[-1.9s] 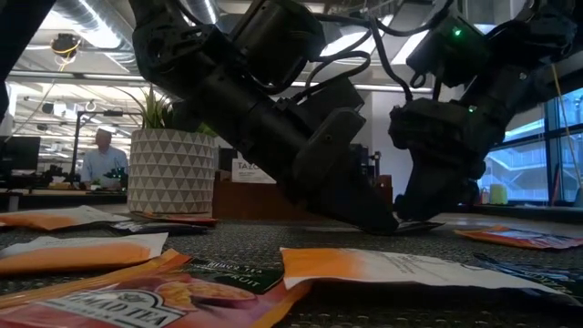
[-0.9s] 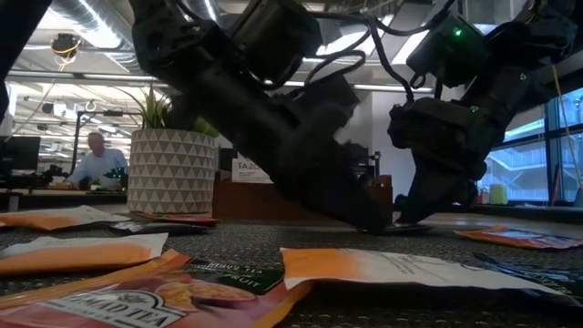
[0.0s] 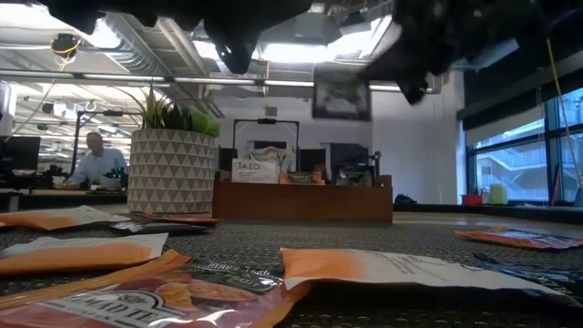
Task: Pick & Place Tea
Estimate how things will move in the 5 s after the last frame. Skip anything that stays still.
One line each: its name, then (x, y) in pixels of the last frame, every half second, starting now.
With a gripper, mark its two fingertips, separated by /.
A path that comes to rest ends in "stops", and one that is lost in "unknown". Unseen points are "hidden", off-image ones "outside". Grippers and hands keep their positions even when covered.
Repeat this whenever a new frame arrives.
purple tea packet: (342, 92) (345, 146) (353, 161) (356, 171) (353, 191) (353, 191) (353, 191) (353, 191) hidden hidden hidden
white and orange Tazo tea packet: (401, 271) (401, 271) (401, 271) (401, 271) (401, 271) (401, 271) (401, 271) (401, 271) (406, 271) (410, 271) (383, 266)
robot's left gripper: outside outside outside outside outside (319, 30)/(314, 3) (420, 104)/(429, 87) (481, 172)/(501, 167) (466, 232)/(486, 232) (461, 239)/(480, 241) (459, 241)/(478, 242)
robot's right gripper: (358, 77)/(358, 77) (356, 123)/(356, 123) (365, 142)/(365, 142) (367, 145)/(367, 145) (366, 145)/(368, 145) (364, 124)/(363, 128) (419, 135)/(416, 143) (527, 182)/(526, 191) (526, 184)/(524, 196) (538, 204)/(542, 215) (549, 229)/(557, 240)

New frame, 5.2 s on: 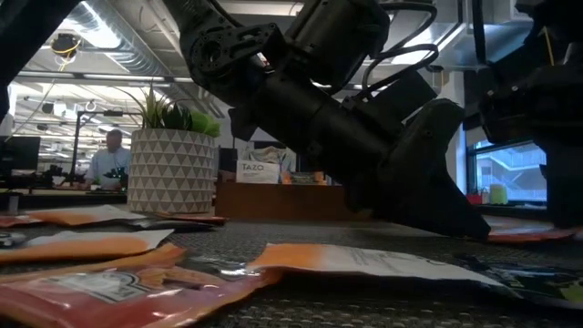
red and orange tea packet: (528, 236) (529, 237) (530, 239) (532, 239) (504, 210) (369, 92) (311, 136) (308, 166) (305, 191) stops
white and orange Tazo tea packet: (366, 263) (366, 263) (366, 263) (359, 263) (350, 263) stops
robot's left gripper: (459, 242)/(478, 243) (459, 242)/(477, 244) (459, 242)/(478, 243) (458, 242)/(477, 244) (439, 154)/(452, 146) (325, 31)/(326, 4) outside outside outside (204, 11)/outside outside
robot's right gripper: (558, 225)/(565, 240) (556, 215)/(567, 237) (564, 231)/(572, 244) (576, 244)/(577, 245) (537, 190)/(537, 190) (396, 81)/(396, 81) (329, 123)/(329, 123) (323, 160)/(323, 160) (312, 157)/(312, 156) (316, 152)/(315, 152) (344, 147)/(334, 155)

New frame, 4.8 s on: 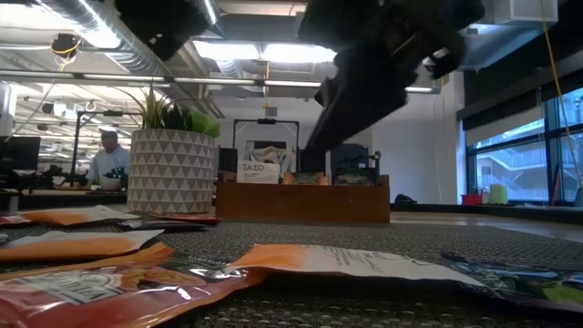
white and orange Tazo tea packet: (350, 263) (350, 263) (350, 263) (346, 272) (333, 274) (325, 270) (304, 251) (286, 236) (281, 241) (277, 245) (277, 246)
purple tea packet: (537, 281) (537, 281) (537, 281) (535, 284) (534, 290) (520, 289) (450, 274) (397, 262) (414, 267) (431, 272) (435, 273)
robot's left gripper: (207, 24)/outside (284, 101)/(261, 56) (274, 220)/(246, 196) (249, 269)/(215, 254) (211, 301)/(172, 296) (232, 293)/(207, 290) (244, 285)/(227, 282) (241, 287)/(224, 282) (245, 284)/(233, 277) stops
robot's right gripper: (313, 153)/(308, 156) (403, 150)/(396, 167) (463, 134)/(448, 161) (449, 132)/(433, 183) (426, 101)/(433, 190) (462, 191)/(488, 293) (379, 202)/(407, 272) (292, 165)/(317, 223) (344, 178)/(367, 245) (312, 196)/(338, 243) (290, 203)/(313, 236)

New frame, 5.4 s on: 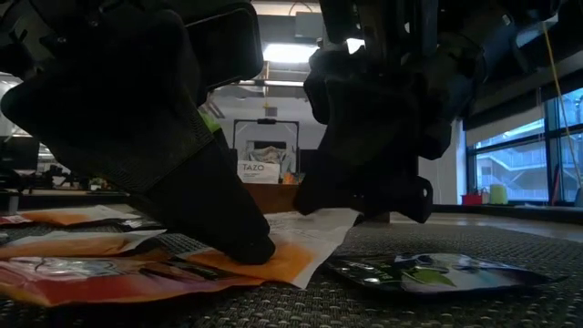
white and orange Tazo tea packet: (279, 245) (273, 199) (277, 119) (270, 134) (261, 166) (264, 172) (261, 178) (258, 183) (257, 186) hidden hidden
purple tea packet: (435, 273) (435, 273) (435, 273) (435, 273) (435, 273) (435, 273) (435, 273) (435, 273) (435, 273) (435, 273) (450, 273)
robot's left gripper: (246, 283)/(235, 275) (225, 187)/(190, 145) outside outside outside outside outside (200, 8)/outside outside (377, 146)/(355, 113) (338, 275)/(321, 270)
robot's right gripper: (298, 212)/(312, 235) (302, 194)/(302, 196) (299, 92)/(299, 93) (278, 123)/(278, 123) (268, 153)/(268, 153) (270, 161)/(270, 161) (267, 152)/(271, 149) (294, 151)/(290, 158) (386, 143)/(365, 159) (496, 119)/(478, 165) (508, 228)/(506, 277)

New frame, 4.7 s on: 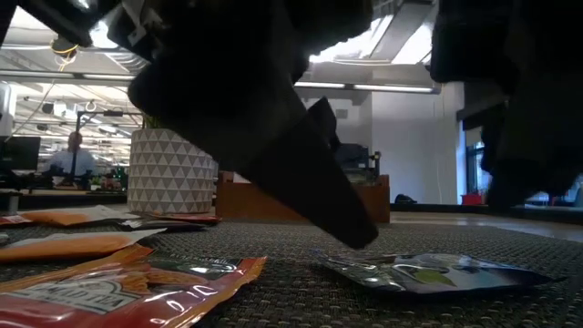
purple tea packet: (435, 273) (460, 272) (470, 270) (443, 189) (408, 88) hidden hidden hidden hidden hidden (352, 72)
robot's left gripper: (361, 240)/(344, 227) (345, 292)/(331, 290) (356, 308)/(351, 311) (359, 292)/(351, 289) (323, 23)/outside outside outside outside outside outside (327, 62)/(327, 62)
robot's right gripper: (512, 170)/(497, 210) (499, 216)/(497, 273) (492, 227)/(498, 272) (487, 248)/(487, 252) (453, 124)/(452, 127) outside outside outside outside outside/(383, 17) (369, 22)/(358, 52)

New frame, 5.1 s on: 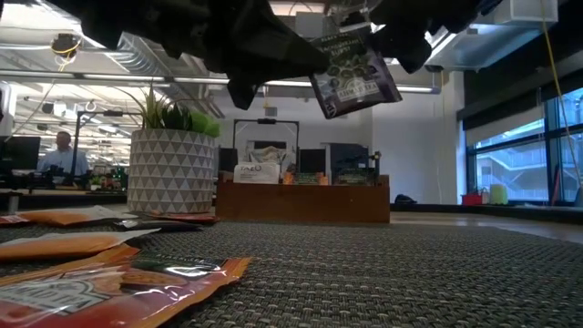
purple tea packet: (352, 72) (353, 72) (354, 71) (358, 84) (364, 121) (365, 147) (364, 166) (363, 185) (362, 191) stops
robot's left gripper: (327, 64)/(327, 64) (328, 61)/(328, 61) (328, 62)/(328, 61) (309, 66)/(308, 50) (287, 24)/(282, 2) (291, 23)/(286, 2) (291, 24)/(287, 3) (291, 24)/(287, 3) (291, 24)/(287, 3) (289, 28)/(285, 6) (281, 46)/(276, 23)
robot's right gripper: (370, 23)/(358, 54) (363, 28)/(354, 49) (346, 48)/(346, 49) (354, 55)/(354, 55) (373, 96)/(373, 96) (361, 139)/(362, 139) (362, 163)/(362, 162) (369, 170)/(370, 169) (367, 171)/(368, 171) (365, 141)/(369, 141) (485, 217)/(468, 224)

